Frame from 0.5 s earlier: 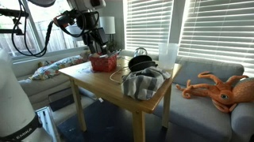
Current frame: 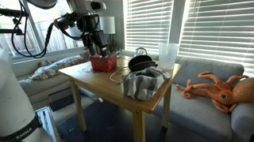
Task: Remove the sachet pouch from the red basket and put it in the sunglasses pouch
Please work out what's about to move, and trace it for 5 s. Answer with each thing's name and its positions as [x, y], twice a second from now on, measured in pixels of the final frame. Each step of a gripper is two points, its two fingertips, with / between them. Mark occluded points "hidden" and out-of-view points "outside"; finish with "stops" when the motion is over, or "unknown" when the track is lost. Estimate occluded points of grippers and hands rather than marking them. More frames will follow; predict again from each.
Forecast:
silver sachet pouch: [109, 58] [109, 58] [109, 58] [109, 58] [109, 58] [109, 58] [109, 58] [110, 57] [111, 56] [113, 49] [114, 41]
gripper: [105, 56]/[94, 55] [105, 48]/[98, 46] [107, 46]/[106, 44] [109, 46]/[110, 46] [112, 48]/[113, 48] [114, 52]/[115, 51] [115, 52]/[116, 52] [116, 52]/[116, 52] [115, 51]/[115, 51] [114, 41]/[114, 41] [113, 33]/[113, 33]

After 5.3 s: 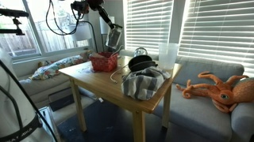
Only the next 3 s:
silver sachet pouch: [114, 37] [122, 36] [130, 40] [139, 47] [145, 50] [144, 55] [141, 60]
gripper: [113, 28]/[113, 28] [119, 20]/[119, 20] [130, 28]/[130, 28] [139, 36]/[139, 36] [145, 37]/[146, 37] [143, 43]/[143, 43] [140, 46]/[139, 46]

